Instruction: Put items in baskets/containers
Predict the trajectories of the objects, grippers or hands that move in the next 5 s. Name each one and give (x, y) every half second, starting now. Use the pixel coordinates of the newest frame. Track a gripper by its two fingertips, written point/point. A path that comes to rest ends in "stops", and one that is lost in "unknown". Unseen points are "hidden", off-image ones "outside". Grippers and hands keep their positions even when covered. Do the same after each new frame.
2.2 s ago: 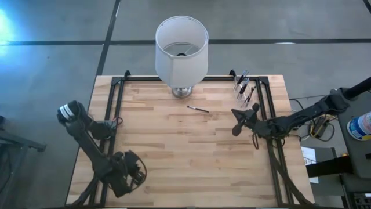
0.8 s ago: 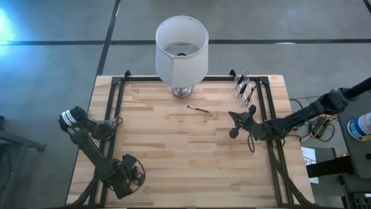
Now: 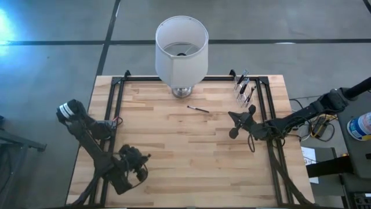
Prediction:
silver-handled makeup brush: (143, 160) (163, 152) (170, 142) (169, 141) (171, 141) (177, 142) (180, 143) (207, 126) (228, 102) (240, 92) (248, 90)
robot's left gripper: (146, 159)/(147, 160) (167, 152)/(168, 153) (177, 141)/(177, 143) (177, 141)/(176, 142) (177, 140)/(177, 141) (184, 144)/(184, 145) (185, 142)/(185, 144) (173, 135)/(172, 139) (163, 127)/(163, 128) stops
robot's right gripper: (228, 113)/(228, 113) (228, 113)/(228, 113) (222, 119)/(222, 119) (207, 132)/(207, 132) (190, 145)/(191, 140) (179, 148)/(180, 141) (180, 146)/(181, 144) (202, 127)/(202, 126) (225, 100)/(226, 99) (238, 93)/(240, 92) (246, 88)/(248, 88)

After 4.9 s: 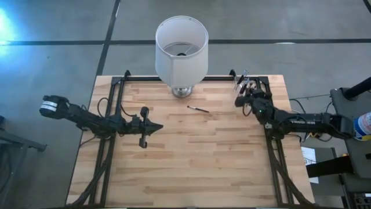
silver-handled makeup brush: (248, 89) (249, 92) (248, 93) hidden hidden hidden (247, 97) stops
robot's right gripper: (246, 88)/(247, 88) (246, 92)/(247, 92) (244, 92)/(246, 92) (242, 90)/(247, 89) (243, 95)/(244, 95) (214, 109)/(215, 109) (204, 108)/(206, 104) (203, 110)/(205, 107) (204, 112)/(206, 109) (206, 112)/(207, 110) (206, 113)/(206, 112)

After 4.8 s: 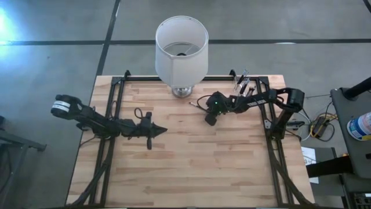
thin black makeup brush: (199, 107) (194, 115) (188, 123) (183, 130) (182, 134) (181, 138) (194, 133) (196, 131) (192, 131) (188, 132) (183, 132)
robot's left gripper: (167, 130)/(167, 130) (167, 127)/(167, 127) (174, 130)/(174, 130) (179, 128)/(179, 132) (181, 133)/(181, 136) (182, 138)/(182, 138) (183, 138)/(183, 138) (187, 127)/(187, 129) (189, 130)/(189, 132) (183, 134)/(183, 135) (177, 134)/(177, 134)
robot's right gripper: (207, 112)/(207, 112) (202, 118)/(202, 118) (195, 126)/(196, 126) (189, 134)/(189, 134) (183, 136)/(183, 136) (183, 137)/(183, 137) (199, 138)/(199, 137) (209, 143)/(209, 143) (209, 144)/(209, 144) (209, 145)/(209, 145) (211, 141)/(211, 141)

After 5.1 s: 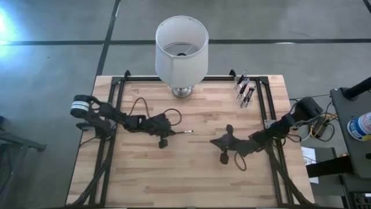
thin black makeup brush: (182, 132) (186, 131) (188, 131) (188, 131) (192, 128) (222, 109) (244, 95) hidden hidden hidden hidden
robot's left gripper: (175, 134)/(175, 134) (178, 133)/(178, 133) (181, 133)/(181, 133) (181, 133)/(181, 134) (181, 131)/(181, 133) (176, 128)/(175, 131) (169, 120)/(169, 120) stops
robot's right gripper: (210, 141)/(210, 141) (198, 138)/(200, 135) (190, 135)/(193, 128) (189, 130)/(191, 124) (190, 127)/(190, 127) (212, 108)/(212, 108) (248, 88)/(248, 87) (248, 87)/(249, 87) (242, 86)/(243, 86) (244, 90)/(244, 90) (242, 88)/(246, 88)

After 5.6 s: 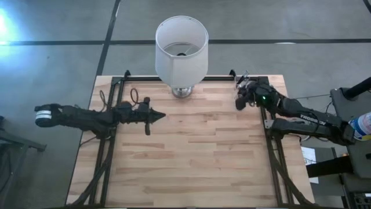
robot's left gripper: (166, 115)/(166, 115) (159, 107)/(159, 107) (154, 105)/(154, 105) (151, 102)/(151, 102) (144, 97)/(144, 97) (140, 98)/(140, 98) (140, 98)/(140, 98) (147, 114)/(147, 114) (146, 110)/(146, 110) stops
robot's right gripper: (239, 89)/(239, 88) (229, 109)/(229, 109) (238, 108)/(238, 108) (239, 103)/(239, 103) (246, 91)/(246, 91) (240, 99)/(240, 99) (238, 105)/(238, 105) (237, 107)/(237, 107) stops

